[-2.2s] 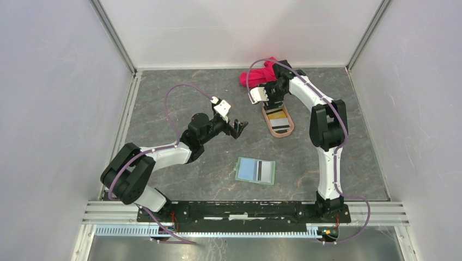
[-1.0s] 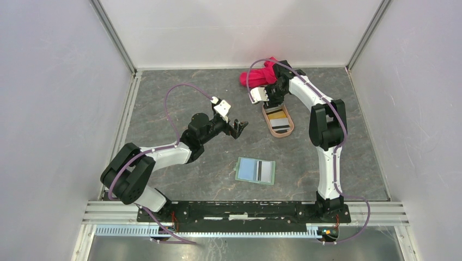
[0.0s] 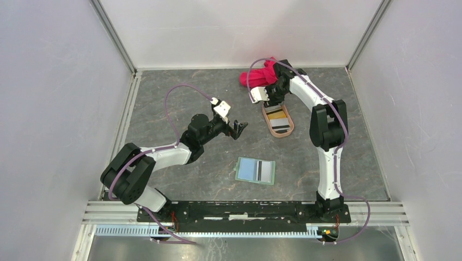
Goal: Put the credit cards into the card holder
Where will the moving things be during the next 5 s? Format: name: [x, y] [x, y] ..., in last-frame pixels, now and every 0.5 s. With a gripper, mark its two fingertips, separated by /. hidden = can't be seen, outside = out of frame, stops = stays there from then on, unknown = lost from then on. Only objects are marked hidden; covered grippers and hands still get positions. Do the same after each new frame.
robot's right gripper: [272, 105]/[269, 96] [273, 106]/[269, 94] [273, 107]/[268, 95] [272, 107]/[269, 97] [272, 106]/[269, 96] [272, 104]/[270, 96] [272, 102]/[271, 98] [272, 101]/[272, 100] [272, 102]/[272, 102] [274, 105]/[274, 105] [277, 100]/[277, 100]

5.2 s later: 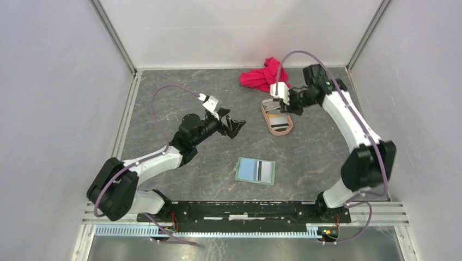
silver credit card: [273, 109] [271, 138] [269, 167] [267, 168] [264, 164] [265, 167] [266, 170] [267, 171] [269, 169] stops
green card holder with clear sleeves: [256, 171] [256, 171] [256, 171] [256, 171] [256, 171] [258, 171] [260, 170] [262, 170] [264, 169] stops
robot's left gripper: [231, 111]/[245, 121] [226, 137]/[239, 139] [231, 160]/[241, 161] [231, 169]/[240, 168] [235, 170]/[240, 170] [235, 174]/[243, 173] [238, 174]/[244, 173] [242, 175]/[248, 175] [245, 175]/[250, 175] stops
robot's right gripper: [281, 111]/[281, 111] [275, 146]/[275, 146] [274, 165]/[274, 165] [272, 167]/[272, 167] [269, 161]/[269, 161] [268, 169]/[268, 169] [269, 171]/[269, 171] [271, 169]/[271, 169] [272, 167]/[272, 167] stops

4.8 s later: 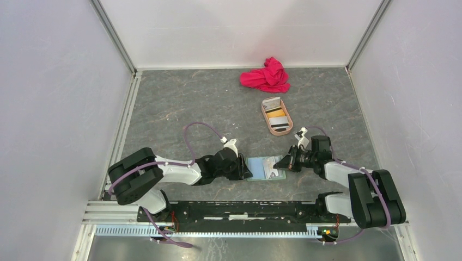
robot's right gripper: [274, 166]/[274, 166] [274, 166]/[274, 166] [273, 165]/[273, 165] [273, 164]/[273, 164] [272, 164]/[272, 164] [271, 164]/[271, 164] [269, 163]/[271, 163] [269, 163]/[272, 162] [266, 165]/[270, 163] [266, 167]/[271, 164] [264, 170]/[268, 167]

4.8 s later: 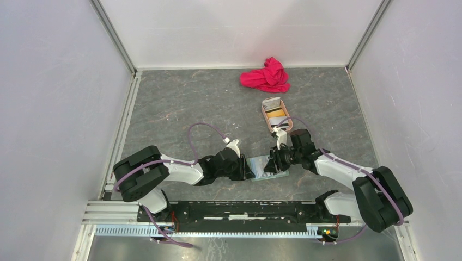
robot's left gripper: [250, 176]/[254, 176] [250, 176]/[254, 176] [250, 176]/[254, 176] [250, 176]/[254, 176] [250, 176]/[254, 176] [250, 176]/[254, 176] [242, 178]/[246, 178] [249, 167]/[256, 168] [259, 171]/[267, 171] [254, 173]/[263, 172] [255, 172]/[264, 171]
robot's right gripper: [264, 170]/[268, 167] [265, 167]/[269, 164] [262, 169]/[266, 167] [260, 167]/[263, 164] [264, 166]/[268, 164] [262, 167]/[266, 165] [265, 162]/[269, 156] [270, 152]/[270, 151] [270, 165]/[270, 165] stops

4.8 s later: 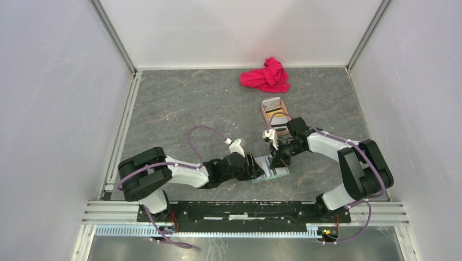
silver credit card: [261, 168] [261, 168] [261, 168] [262, 166] [265, 165] [268, 163] [271, 162] hidden hidden hidden hidden
robot's left gripper: [255, 173]/[263, 172] [255, 172]/[263, 171] [258, 170]/[266, 169] [262, 169]/[266, 168] [264, 168]/[269, 167] [269, 166]/[274, 166] [271, 165]/[278, 164] [269, 161]/[276, 161] [248, 131]/[264, 137] [241, 107]/[257, 112] [250, 99]/[262, 109]
robot's right gripper: [269, 167]/[269, 167] [269, 167]/[269, 167] [269, 167]/[269, 167] [270, 166]/[270, 166] [273, 161]/[273, 161] [274, 159]/[274, 158] [275, 159]/[275, 159] [281, 149]/[282, 147] [278, 161]/[279, 160] [278, 139]/[279, 133] [276, 109]/[275, 89]

